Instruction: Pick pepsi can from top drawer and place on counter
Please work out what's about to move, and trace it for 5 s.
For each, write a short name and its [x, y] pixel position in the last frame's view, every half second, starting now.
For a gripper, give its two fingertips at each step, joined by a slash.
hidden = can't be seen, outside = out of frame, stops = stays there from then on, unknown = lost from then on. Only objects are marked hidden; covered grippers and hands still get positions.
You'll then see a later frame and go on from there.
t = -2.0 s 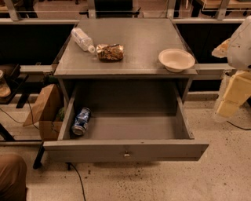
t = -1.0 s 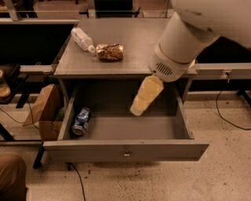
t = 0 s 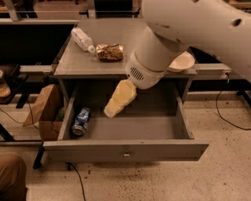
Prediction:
robot gripper: [108, 115]/[141, 77] [87, 111]/[132, 89] [64, 103]/[123, 104] [65, 103]/[124, 104] [65, 102]/[124, 104] [72, 100]/[124, 103] [76, 103]/[119, 106] [71, 108]/[112, 111] [64, 108]/[110, 111] [69, 111]/[104, 114] [74, 114]/[99, 117]

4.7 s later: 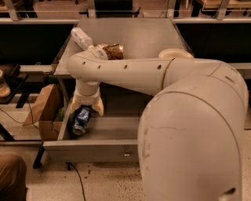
blue pepsi can: [82, 121] [82, 121] [82, 121] [82, 121] [82, 122] [82, 122] [81, 122] [80, 122] [85, 119] [96, 113] [109, 105]
robot gripper: [71, 112]/[102, 115] [75, 115]/[98, 117] [74, 117]/[98, 118] [71, 118]/[99, 119] [71, 120]/[96, 121] [71, 122]/[94, 123] [71, 124]/[91, 125] [72, 125]/[90, 125] [77, 122]/[95, 122] [87, 115]/[105, 116] [100, 105]/[119, 106]

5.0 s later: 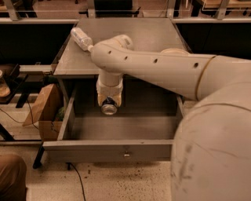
blue pepsi can: [109, 105] [121, 98] [129, 88] [121, 67] [113, 53] [119, 53] [127, 55] [130, 56] [132, 56] [130, 57] [129, 59]
robot gripper: [100, 105]/[119, 106] [112, 100]/[131, 100] [119, 90]/[140, 89] [111, 69]/[132, 69] [101, 58]/[124, 56] [110, 54]/[129, 56] [118, 55]/[136, 60] [122, 56]/[139, 62] [124, 56]/[140, 62] [117, 54]/[142, 61] [104, 49]/[150, 60]

